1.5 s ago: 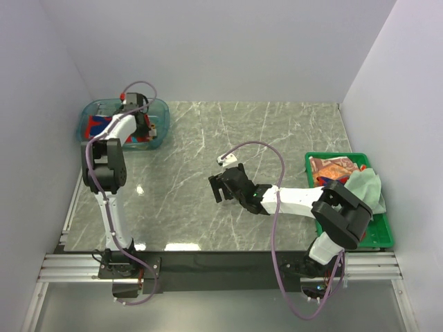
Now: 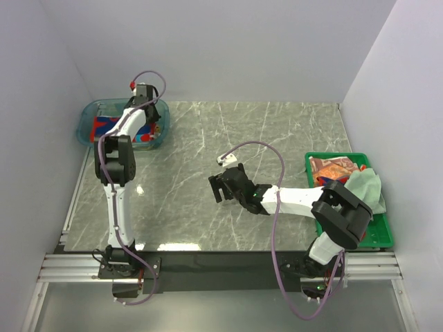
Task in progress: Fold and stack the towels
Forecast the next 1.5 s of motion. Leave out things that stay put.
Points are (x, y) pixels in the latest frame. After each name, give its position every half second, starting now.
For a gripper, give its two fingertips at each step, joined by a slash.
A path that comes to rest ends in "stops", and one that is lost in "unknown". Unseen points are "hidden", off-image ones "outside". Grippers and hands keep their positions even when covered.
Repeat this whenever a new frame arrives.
robot's left gripper: (153, 121)/(154, 121) (124, 102)/(144, 92) (67, 174)/(92, 157) (72, 197)/(92, 179)
robot's right gripper: (215, 190)/(232, 182) (229, 174)/(250, 169) (281, 164)/(307, 168) (297, 171)/(322, 177)

